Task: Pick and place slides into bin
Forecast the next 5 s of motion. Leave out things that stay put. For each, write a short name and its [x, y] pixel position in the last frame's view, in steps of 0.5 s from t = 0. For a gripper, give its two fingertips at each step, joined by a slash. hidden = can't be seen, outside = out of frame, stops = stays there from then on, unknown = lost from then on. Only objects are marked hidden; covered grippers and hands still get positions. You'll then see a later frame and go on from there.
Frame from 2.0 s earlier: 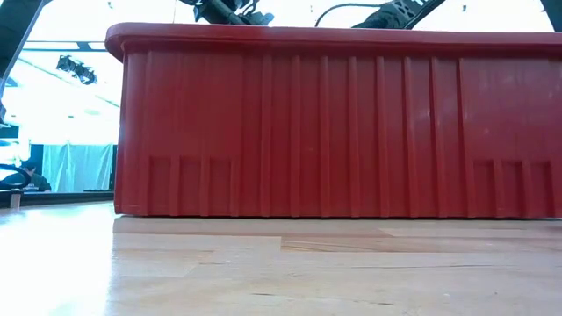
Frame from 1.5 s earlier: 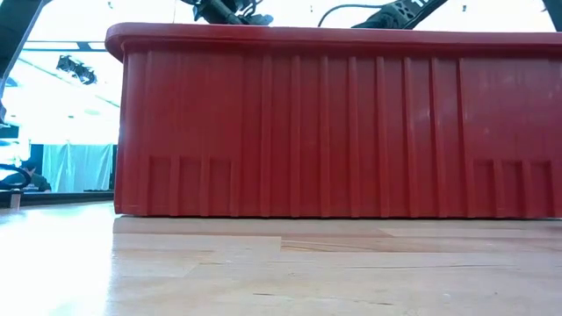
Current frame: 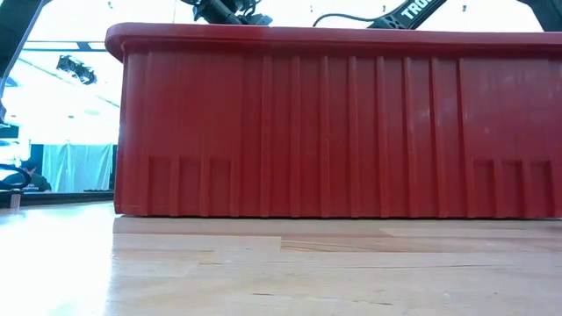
left gripper: [271, 65]/[266, 68] [272, 64]/[267, 68] [275, 61]/[270, 65] [282, 57]/[276, 61] [286, 54]/[281, 59] [290, 53]/[284, 58] [293, 51]/[288, 57] [298, 49]/[293, 54] [308, 41]/[303, 46] [319, 31]/[314, 38] [322, 26]/[318, 33]
right gripper: [333, 144]/[349, 150] [334, 121]/[351, 127] [386, 93]/[404, 100] [458, 82]/[477, 88] outside outside outside outside outside outside outside

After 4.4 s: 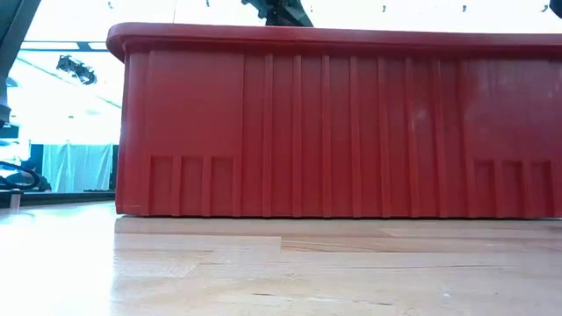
left gripper: [318, 32]/[313, 39] [322, 27]/[318, 34] [325, 22]/[322, 29] [328, 18]/[325, 25] [328, 18]/[325, 25] [328, 17]/[326, 24] [329, 16]/[326, 23] [332, 11]/[329, 18] [331, 12]/[328, 19] [326, 14]/[324, 19] [321, 16]/[319, 20]

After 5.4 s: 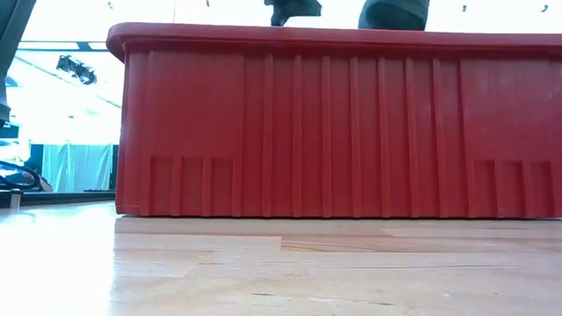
black slide sandal: [394, 11] [385, 18] [381, 15] [385, 15] [380, 15] [372, 15] [369, 15] [368, 15] [368, 14] [365, 11] [346, 7]
left gripper: [322, 7]/[321, 14] outside outside outside [345, 13]/[343, 16] [348, 11]/[346, 14] [350, 8]/[348, 11] [351, 3]/[350, 7] [351, 3]/[349, 8] [350, 5]/[349, 13] outside

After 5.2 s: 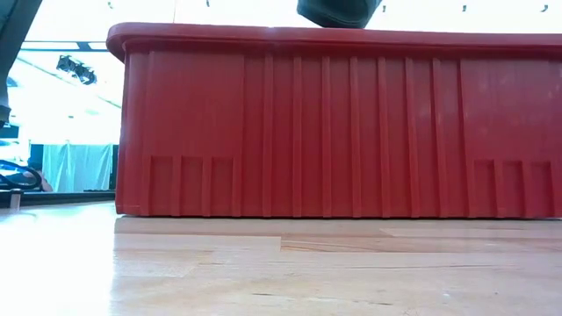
black slide sandal: [339, 5] [334, 11] [323, 17] hidden hidden hidden hidden hidden hidden hidden hidden

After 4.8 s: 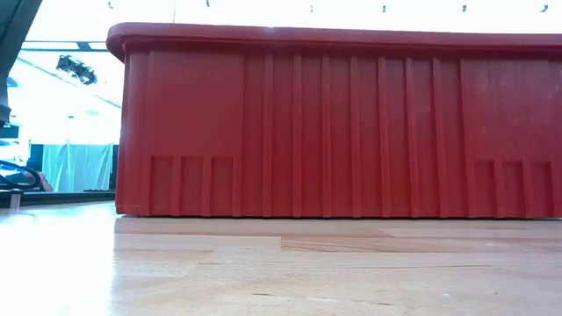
left gripper: outside outside outside outside outside outside [365, 47]/[362, 54] [384, 72]/[380, 79] [364, 92]/[359, 98] [333, 109]/[328, 115] [302, 126]/[296, 132]

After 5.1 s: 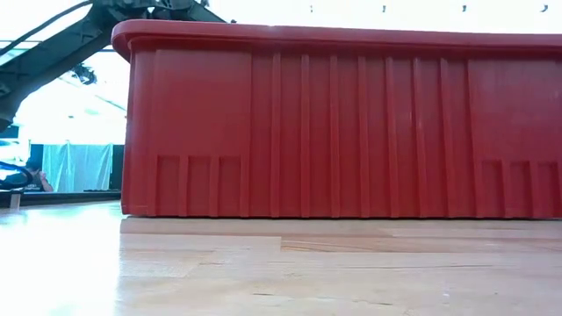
left gripper: [296, 130]/[290, 135] [277, 111]/[263, 120] outside outside outside outside [175, 18]/[169, 19] [176, 48]/[170, 52] [177, 76]/[170, 83] [177, 81]/[170, 88] [177, 81]/[170, 88]
right gripper: outside outside outside outside outside outside [470, 10]/[483, 0] [469, 17]/[481, 1] [463, 21]/[476, 2] outside outside

